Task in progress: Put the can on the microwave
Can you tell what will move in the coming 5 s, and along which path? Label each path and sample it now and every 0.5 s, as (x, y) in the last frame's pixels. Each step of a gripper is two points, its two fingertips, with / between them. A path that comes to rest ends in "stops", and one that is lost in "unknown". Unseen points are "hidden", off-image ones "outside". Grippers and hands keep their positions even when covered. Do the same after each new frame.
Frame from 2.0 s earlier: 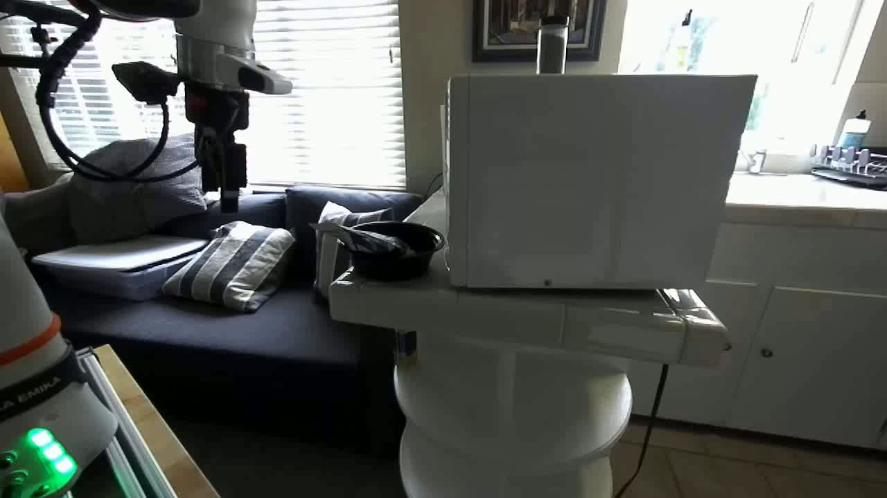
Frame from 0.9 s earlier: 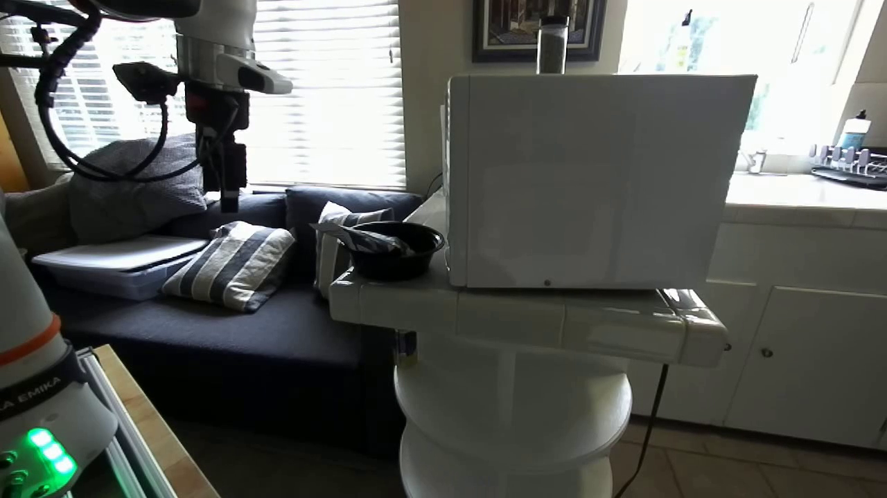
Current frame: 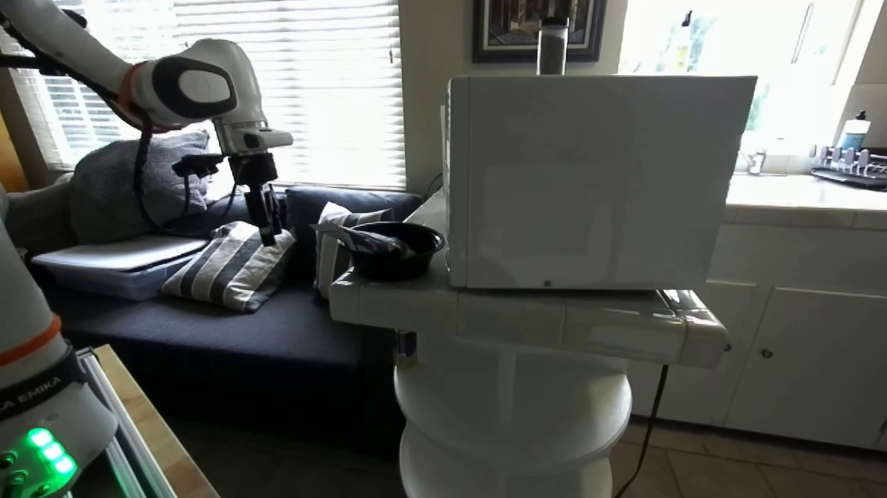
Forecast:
gripper: (272, 245)/(278, 235) (294, 280)/(303, 273) (302, 303)/(313, 297) (304, 302)/(314, 296) (335, 302)/(342, 291) (359, 321)/(367, 306) (374, 334)/(382, 317) (387, 336)/(394, 319) (396, 331)/(401, 315) (402, 333)/(405, 321) (402, 333)/(406, 322)

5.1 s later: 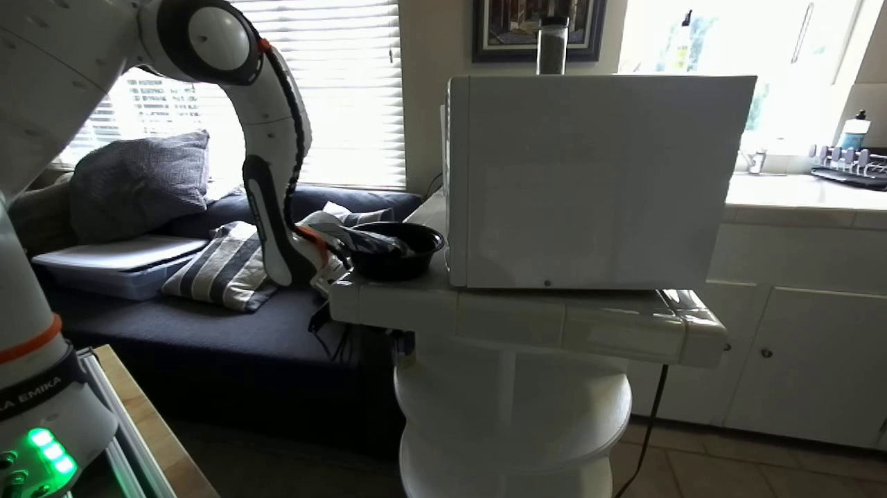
blue can with yellow cap: (403, 335) (377, 340) (351, 322) (355, 263) (360, 203) (365, 147) (364, 95) (366, 41) (379, 11) (388, 7) (406, 9)
gripper: (401, 332)/(404, 322) (377, 333)/(381, 324) (353, 316)/(357, 308) (345, 261)/(350, 254) (348, 196)/(353, 193) (364, 138)/(370, 139) (359, 87)/(371, 91) (355, 15)/(371, 24) outside/(381, 2) outside/(382, 3) outside

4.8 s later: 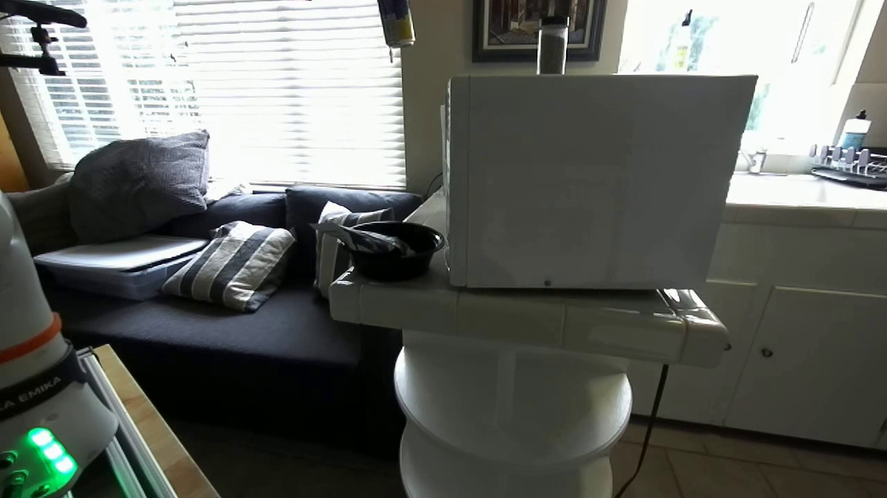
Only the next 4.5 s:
blue can with yellow cap: (394, 4) (425, 17) (456, 31) (481, 42) stops
gripper: outside (435, 1)/(439, 11) (473, 12)/(475, 20) (482, 33)/(483, 38) (482, 34)/(483, 39) (471, 20)/(473, 31) (440, 18)/(438, 30) (400, 14)/(391, 26) (415, 1)/(397, 15) (409, 37)/(388, 40)

